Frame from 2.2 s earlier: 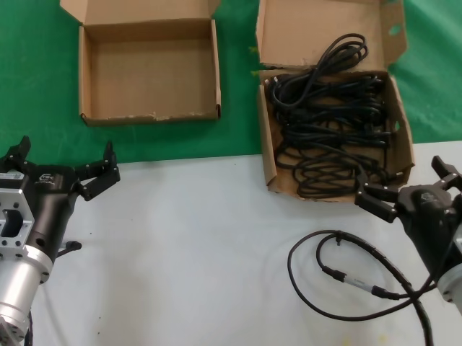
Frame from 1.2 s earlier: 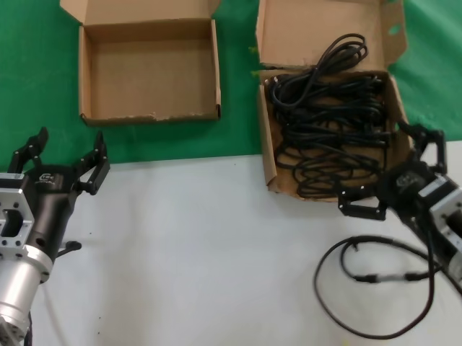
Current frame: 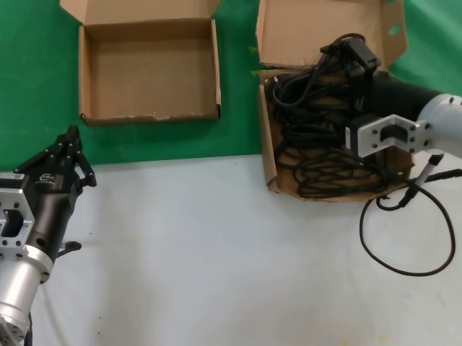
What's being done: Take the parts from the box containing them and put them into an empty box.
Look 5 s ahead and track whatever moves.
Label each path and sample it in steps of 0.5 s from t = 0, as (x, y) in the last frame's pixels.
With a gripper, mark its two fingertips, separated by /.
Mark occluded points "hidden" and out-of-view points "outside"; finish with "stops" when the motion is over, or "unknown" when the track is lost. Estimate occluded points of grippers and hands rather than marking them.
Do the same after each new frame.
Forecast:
bundled black power cord: (318, 73) (318, 73) (318, 73) (318, 71) (318, 71) (318, 71) (318, 71) (317, 72) (317, 62) (307, 38) (237, 2)
robot's right gripper: (332, 117)/(327, 51) (325, 108)/(319, 59) (321, 93)/(318, 72) (317, 79)/(316, 73) (318, 69)/(317, 64) (320, 84)/(318, 73) (319, 88)/(315, 65) (322, 87)/(318, 65) (317, 78)/(316, 70) (317, 39)/(316, 33) outside

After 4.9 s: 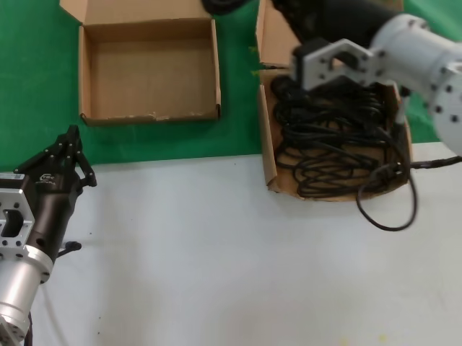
bundled black power cord: (256, 1) (176, 8) (157, 36) (159, 61) stops
robot's left gripper: (71, 127)/(76, 127) (71, 127)/(76, 127) (71, 127)/(76, 127) (71, 127)/(76, 127) (71, 127)/(76, 127) (69, 127)/(77, 128) (59, 130)/(84, 131) (40, 135)/(96, 137) (28, 140)/(101, 142) (21, 144)/(103, 146) (20, 145)/(102, 147)
robot's right gripper: outside (178, 13)/(177, 7) (159, 32)/(157, 25) (172, 7)/outside outside outside (255, 41)/outside (285, 78)/(355, 36) (313, 112)/(386, 82) (340, 143)/(414, 124) (358, 164)/(433, 153)

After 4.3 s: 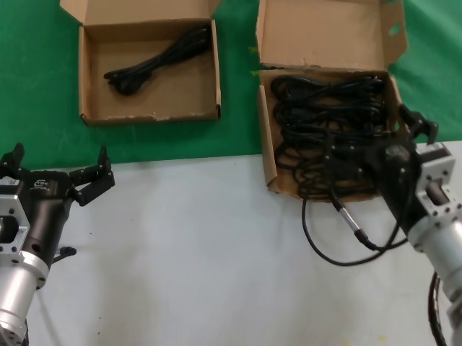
robot's right gripper: (329, 131)/(403, 108) (355, 160)/(429, 147) (358, 164)/(433, 153) stops

